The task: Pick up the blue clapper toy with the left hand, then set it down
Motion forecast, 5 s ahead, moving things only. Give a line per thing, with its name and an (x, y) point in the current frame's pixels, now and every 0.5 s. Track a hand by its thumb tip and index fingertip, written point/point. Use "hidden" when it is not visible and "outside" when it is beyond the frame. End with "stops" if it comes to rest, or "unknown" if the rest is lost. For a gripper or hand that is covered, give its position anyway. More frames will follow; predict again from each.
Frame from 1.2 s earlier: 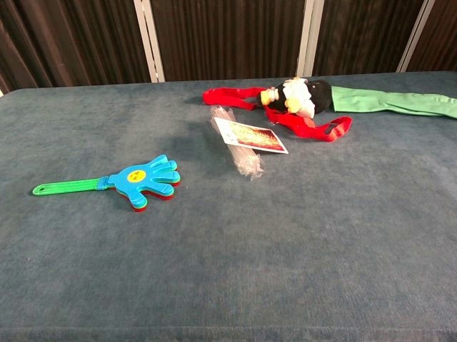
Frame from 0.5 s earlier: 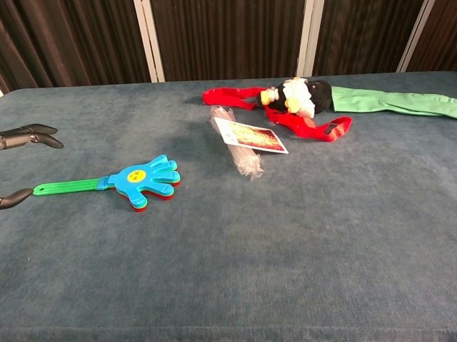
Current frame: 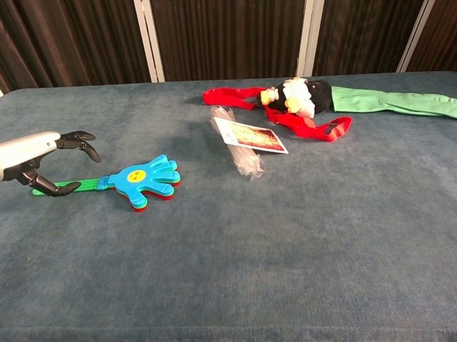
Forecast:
blue hand-shaped clapper toy: (123, 182) (123, 182) (123, 183) (125, 183) (129, 175) (126, 156) (123, 129) (79, 66) (52, 45) (96, 82) (73, 40)
left robot hand: (81, 184)/(99, 162) (80, 194)/(98, 175) (93, 193)/(104, 179) (99, 192)/(109, 179) (104, 182)/(111, 170) (100, 166)/(108, 153) (97, 148)/(104, 133) (60, 86)/(71, 72) (36, 61)/(49, 46) (68, 109)/(77, 90) (50, 76)/(56, 58)

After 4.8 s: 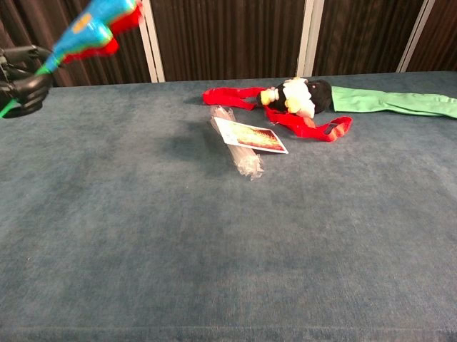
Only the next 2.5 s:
blue hand-shaped clapper toy: (73, 40) hidden (114, 120) (119, 162) (121, 174) (121, 175)
left robot hand: (50, 76)/(56, 58) outside (85, 134)/(95, 118) (90, 170)/(100, 157) (81, 177)/(101, 140) outside

